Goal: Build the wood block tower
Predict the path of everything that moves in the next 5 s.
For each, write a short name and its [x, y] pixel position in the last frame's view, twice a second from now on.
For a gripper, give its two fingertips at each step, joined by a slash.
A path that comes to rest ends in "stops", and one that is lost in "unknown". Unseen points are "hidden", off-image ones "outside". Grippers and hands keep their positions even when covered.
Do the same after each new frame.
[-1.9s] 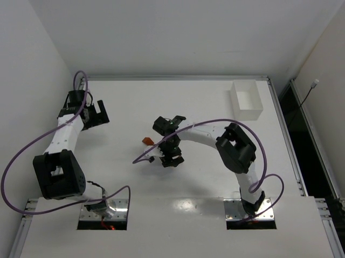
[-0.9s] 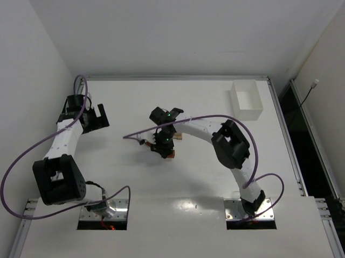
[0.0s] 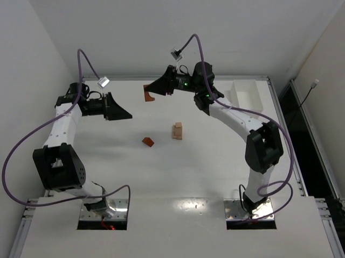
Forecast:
red-brown arch block: [149, 93] [139, 95] [134, 110] [135, 111] [133, 113] [132, 114] [131, 114] [130, 112] [130, 114] [132, 122] [136, 120]
robot's left gripper: [131, 115]/[131, 116] [131, 117]/[130, 120] [128, 116]/[128, 120] [127, 114]/[127, 117] [128, 113]/[128, 118] [131, 114]/[130, 118] [131, 114]/[131, 117] [131, 115]/[131, 116] [131, 115]/[131, 117] [132, 122]/[132, 123] [133, 121]/[135, 122]
robot's right gripper: [146, 91]/[147, 89] [136, 92]/[137, 92] [133, 105]/[133, 106] [133, 109]/[134, 109] [131, 111]/[132, 111] [131, 112]/[131, 112] [129, 111]/[129, 111] [128, 110]/[128, 109] [128, 110]/[129, 110] [136, 109]/[141, 107] [174, 99]/[182, 92]

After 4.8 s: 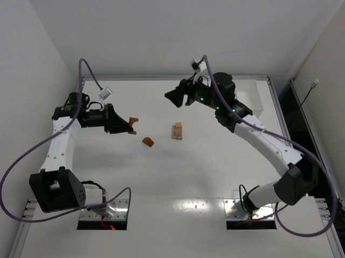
red-brown arch block: [133, 126] [142, 107] [156, 105] [171, 116] [176, 118] [176, 122] [175, 124] stops
robot's left gripper: [133, 127]/[133, 128] [140, 98]/[143, 99] [158, 110]/[162, 109] [173, 116]/[177, 115] [177, 122]/[181, 122] [176, 122]/[180, 122] [176, 127]/[180, 127] stops
robot's right gripper: [166, 95]/[174, 89] [188, 106]/[198, 98] [201, 121]/[209, 115] [206, 122]/[213, 117] [207, 122]/[214, 118] [208, 122]/[215, 118] [208, 123]/[218, 117] stops

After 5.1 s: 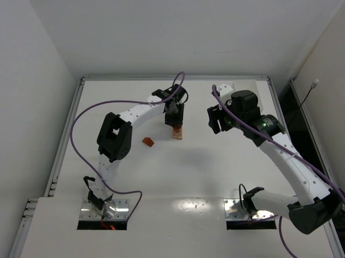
robot's left gripper: [177, 127]/[181, 127] [178, 127]/[182, 127] [177, 128]/[181, 128] [176, 128]/[183, 128] [177, 120]/[184, 120] [110, 105]/[127, 98] [74, 121]/[91, 111] [82, 128]/[99, 120] stops
robot's right gripper: [209, 123]/[219, 118] [209, 123]/[219, 118] [209, 123]/[219, 118] [209, 123]/[219, 118] [211, 128]/[222, 122] [179, 130]/[185, 117] [153, 143]/[158, 135] [148, 145]/[154, 137] [146, 146]/[152, 138] [145, 142]/[148, 139] [148, 138]/[151, 135]

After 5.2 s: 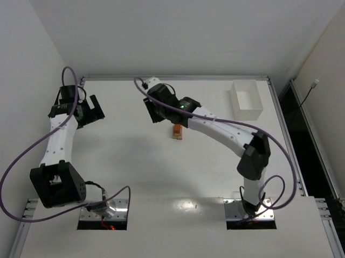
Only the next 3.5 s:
robot's left gripper: [85, 125]/[103, 117] [93, 125]/[110, 117] [93, 124]/[110, 117] [93, 125]/[111, 118] [94, 126]/[111, 118] [96, 127]/[113, 120] [97, 127]/[114, 120] [99, 126]/[116, 119]
robot's right gripper: [152, 115]/[156, 113] [172, 112]/[176, 112] [173, 119]/[178, 119] [175, 121]/[179, 121] [174, 121]/[178, 121] [174, 122]/[178, 122] [173, 121]/[180, 121] [166, 119]/[181, 117]

